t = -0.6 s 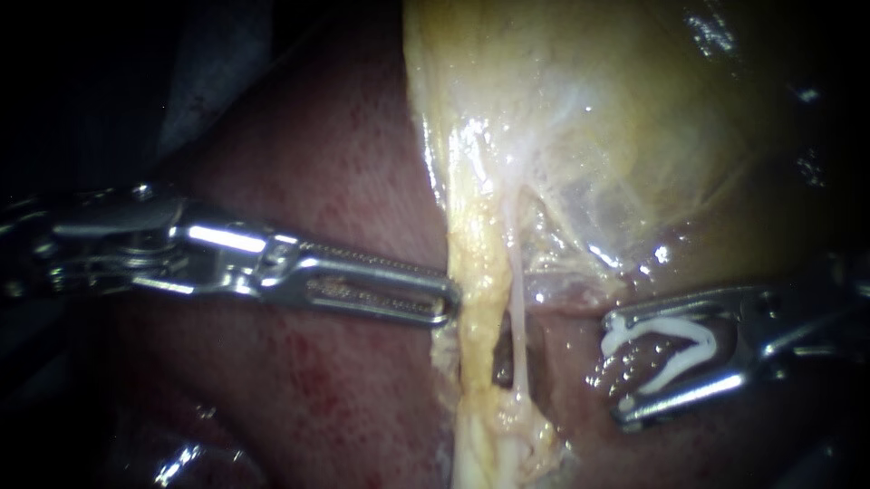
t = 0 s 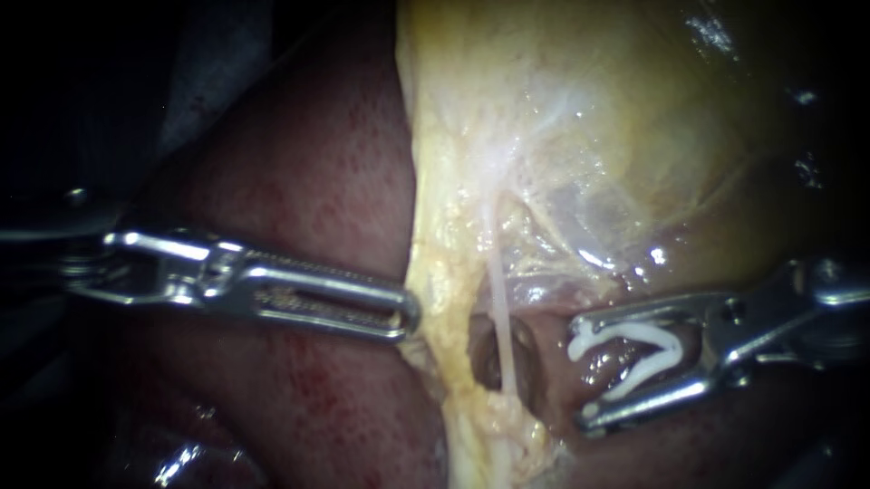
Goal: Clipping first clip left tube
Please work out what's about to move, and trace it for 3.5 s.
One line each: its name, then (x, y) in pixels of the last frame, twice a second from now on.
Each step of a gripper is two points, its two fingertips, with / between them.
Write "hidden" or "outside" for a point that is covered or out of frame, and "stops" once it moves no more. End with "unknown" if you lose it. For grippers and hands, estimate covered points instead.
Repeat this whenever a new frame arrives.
white surgical clip: (628, 364) (560, 373) (501, 380) (479, 380) (460, 394) (455, 397) (450, 399) (446, 401)
yellowish duct tube: (449, 307) (440, 308) stops
left gripper: (417, 307)/(412, 323) (408, 312)/(404, 329) stops
right gripper: (574, 326)/(579, 427) (511, 334)/(507, 434) (458, 339)/(446, 438) (440, 343)/(426, 432) (423, 366)/(408, 447) (415, 377)/(406, 439) (408, 387)/(405, 431) (402, 395)/(404, 425)

